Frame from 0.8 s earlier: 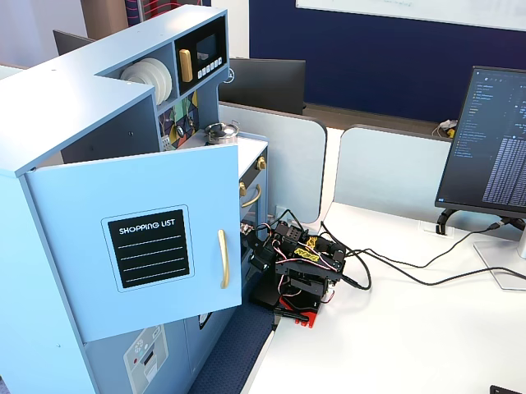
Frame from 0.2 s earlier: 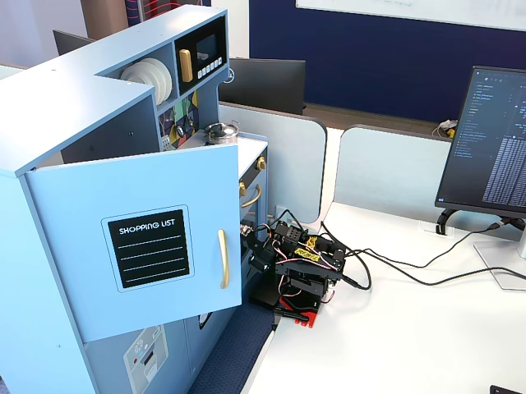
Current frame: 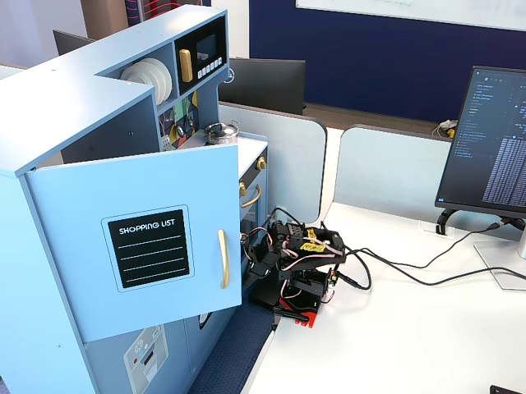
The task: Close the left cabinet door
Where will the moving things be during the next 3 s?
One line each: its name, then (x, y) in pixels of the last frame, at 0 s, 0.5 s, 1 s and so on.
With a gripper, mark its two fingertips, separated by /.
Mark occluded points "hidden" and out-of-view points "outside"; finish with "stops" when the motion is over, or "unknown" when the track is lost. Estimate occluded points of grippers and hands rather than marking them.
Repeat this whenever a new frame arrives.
light blue cabinet door with shopping list: (144, 239) (144, 239) (144, 239) (140, 232) (124, 219) (108, 213) (108, 213)
black robot gripper: (239, 286)/(244, 291) (263, 320)/(275, 329) (251, 339)/(266, 345) (218, 327)/(231, 336) (170, 277)/(177, 291) (185, 259)/(189, 267) (229, 268)/(231, 273)

